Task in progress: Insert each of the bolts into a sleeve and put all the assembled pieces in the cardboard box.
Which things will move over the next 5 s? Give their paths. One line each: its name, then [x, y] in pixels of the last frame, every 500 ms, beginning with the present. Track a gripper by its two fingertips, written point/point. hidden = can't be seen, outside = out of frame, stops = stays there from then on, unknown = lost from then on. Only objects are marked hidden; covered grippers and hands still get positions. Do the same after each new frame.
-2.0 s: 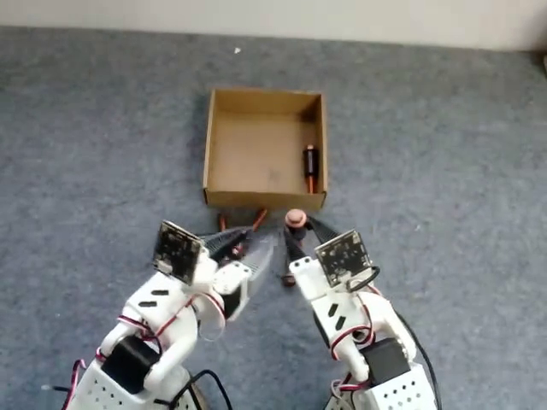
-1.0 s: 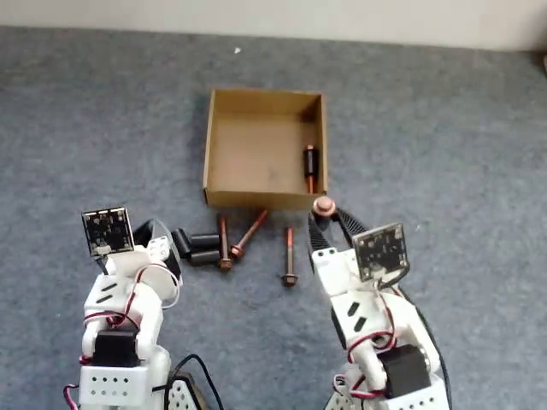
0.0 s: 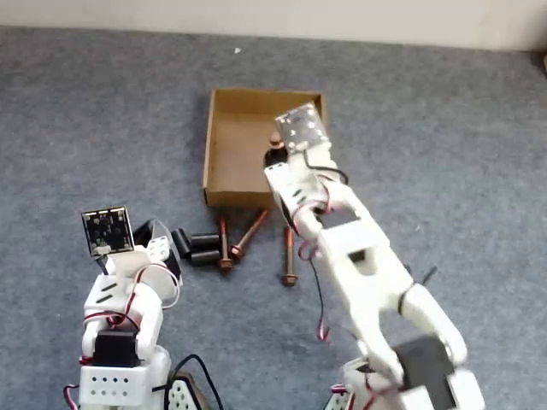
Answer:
copper bolt in black sleeve: [277, 159] [283, 167] [288, 168] [294, 170] stops
black sleeve: [205, 241] [205, 241] hidden hidden hidden hidden hidden hidden [346, 224] [368, 216] [392, 211]
left gripper: [151, 220]/[158, 220] [141, 220]/[148, 220] [113, 223]/[119, 223] [85, 226]/[91, 225] [74, 227]/[79, 226] [74, 227]/[79, 226] [74, 227]/[79, 226] [74, 227]/[79, 226] [103, 226]/[109, 226] [149, 230]/[159, 231] [204, 232]/[217, 237]
right gripper: [268, 160]/[286, 154] [273, 169]/[295, 163] [241, 202]/[259, 191] [209, 235]/[224, 218] [199, 249]/[209, 230] [202, 249]/[208, 232] [206, 237]/[214, 223] [253, 226]/[267, 213] [313, 224]/[330, 218] [358, 214]/[378, 215] [381, 206]/[403, 211]

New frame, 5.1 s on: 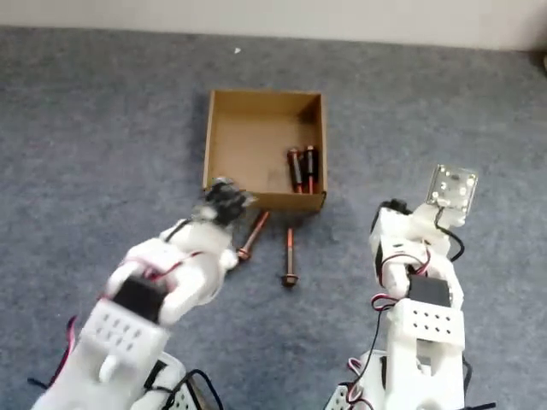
copper bolt: [290, 258] [290, 258] [290, 257] [279, 250] [221, 228] [170, 210] [174, 209] stops
left gripper: [215, 232]/[228, 238] [258, 236]/[276, 244] [282, 243]/[298, 249] [277, 238]/[288, 242] [215, 223]/[222, 220] [158, 212]/[163, 201] [152, 212]/[163, 196] [144, 206]/[162, 194] [145, 190]/[166, 200] [163, 189]/[171, 210] [175, 196]/[176, 215]

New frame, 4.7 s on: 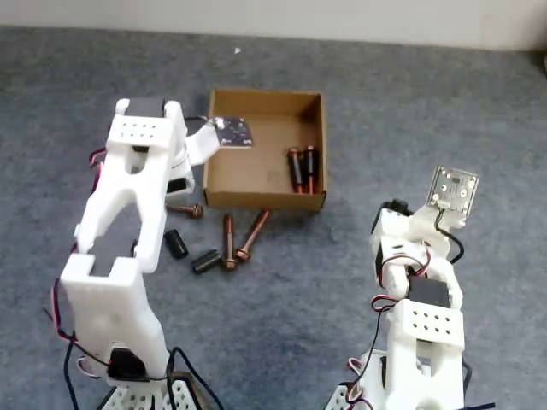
black sleeve: [397, 210] [397, 210] [397, 210] [398, 210] [391, 210] [358, 216] [326, 222] [283, 241] [276, 237] stops
copper bolt: [176, 208] [176, 208] [176, 208] [175, 208] hidden hidden [171, 167] [225, 181] [262, 195] [264, 195] [263, 211]
left gripper: [171, 192]/[173, 215] [178, 198]/[178, 215] [180, 200]/[182, 213] [174, 184]/[179, 194] [144, 123]/[153, 130] [132, 132]/[145, 136] [163, 163]/[181, 165] [217, 178]/[236, 180] [253, 191]/[273, 194] [256, 190]/[275, 193] [252, 204]/[283, 209]
right gripper: [385, 205]/[408, 212] [385, 205]/[408, 212] [385, 205]/[408, 212] [386, 205]/[408, 212] [380, 205]/[402, 211] [347, 212]/[369, 212] [315, 221]/[336, 215] [273, 242]/[291, 232] [266, 238]/[282, 224] [263, 237]/[280, 219] [264, 237]/[284, 220]

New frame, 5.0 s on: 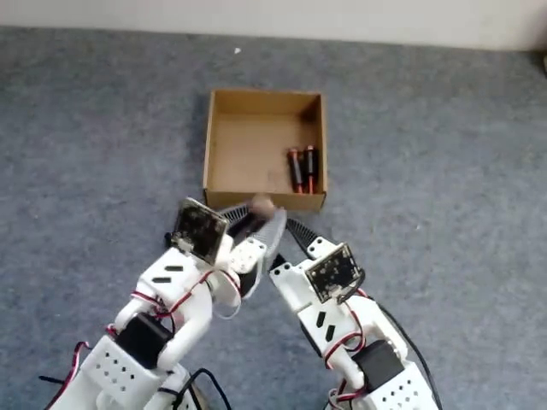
black sleeve: [273, 233] [272, 231] [301, 219] [313, 215] [310, 218] [298, 194] [289, 155] [285, 165] [244, 181] stops
copper bolt: [263, 211] [270, 224] [300, 212] [312, 208] [310, 210] [297, 187] [288, 153] [285, 165] [242, 178] stops
left gripper: [252, 204]/[283, 209] [248, 212]/[288, 230] [171, 197]/[195, 200] [118, 209]/[132, 206] [104, 224]/[117, 222] [104, 224]/[117, 222] [104, 224]/[117, 222] [99, 225]/[111, 223] [73, 233]/[85, 229] [54, 243]/[65, 238] [46, 248]/[56, 242]
right gripper: [264, 237]/[284, 220] [264, 235]/[283, 215] [290, 218]/[313, 205] [301, 212]/[326, 202] [298, 214]/[323, 205] [285, 192]/[310, 182] [277, 152]/[298, 148] [284, 158]/[306, 153] [270, 176]/[298, 165] [223, 245]/[238, 225] [204, 270]/[213, 247]

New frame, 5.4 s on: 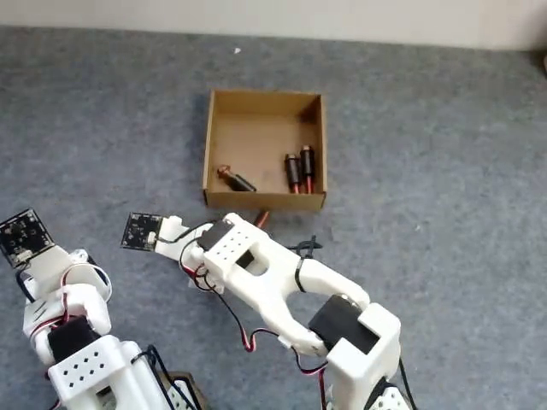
black sleeve: hidden hidden hidden hidden hidden hidden hidden hidden [321, 247] [349, 240] [362, 237]
left gripper: [46, 248]/[56, 242] [46, 248]/[56, 242] [46, 248]/[56, 242] [46, 248]/[56, 242] [46, 248]/[56, 242] [46, 248]/[56, 242] [46, 248]/[56, 242] [46, 248]/[56, 242] [69, 238]/[81, 234] [143, 233]/[158, 235] [190, 228]/[207, 235]
right gripper: [203, 272]/[206, 250] [222, 269]/[228, 250] [242, 266]/[251, 250] [261, 269]/[272, 255] [279, 276]/[292, 264] [297, 283]/[312, 272] [300, 276]/[315, 266] [299, 266]/[314, 256] [310, 254]/[328, 246] [339, 245]/[360, 243] [352, 242]/[372, 242]

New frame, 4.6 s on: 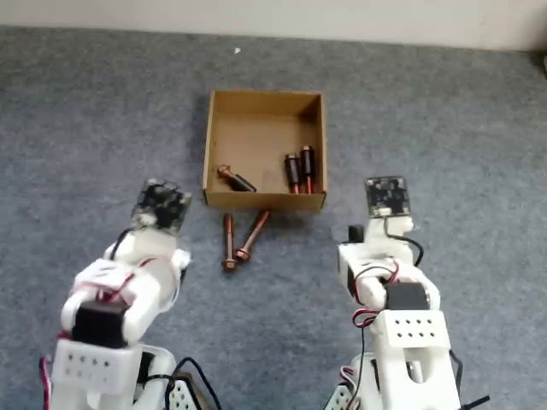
black sleeve: [356, 238] [364, 236] [371, 234] stops
copper bolt: [253, 237] [253, 237] [253, 237] [252, 235] [236, 222] [204, 216] [181, 238] [157, 260] [152, 265] stops
left gripper: [160, 232]/[175, 236] [197, 227]/[215, 235] [234, 222]/[255, 235] [249, 222]/[262, 232] [235, 210]/[245, 214] [199, 205]/[210, 204] [172, 232]/[182, 223] [145, 259]/[154, 241] [143, 262]/[150, 257] [147, 260]/[151, 271] [151, 258]/[152, 286]
right gripper: [346, 243]/[367, 243] [353, 242]/[374, 241] [360, 240]/[381, 240] stops

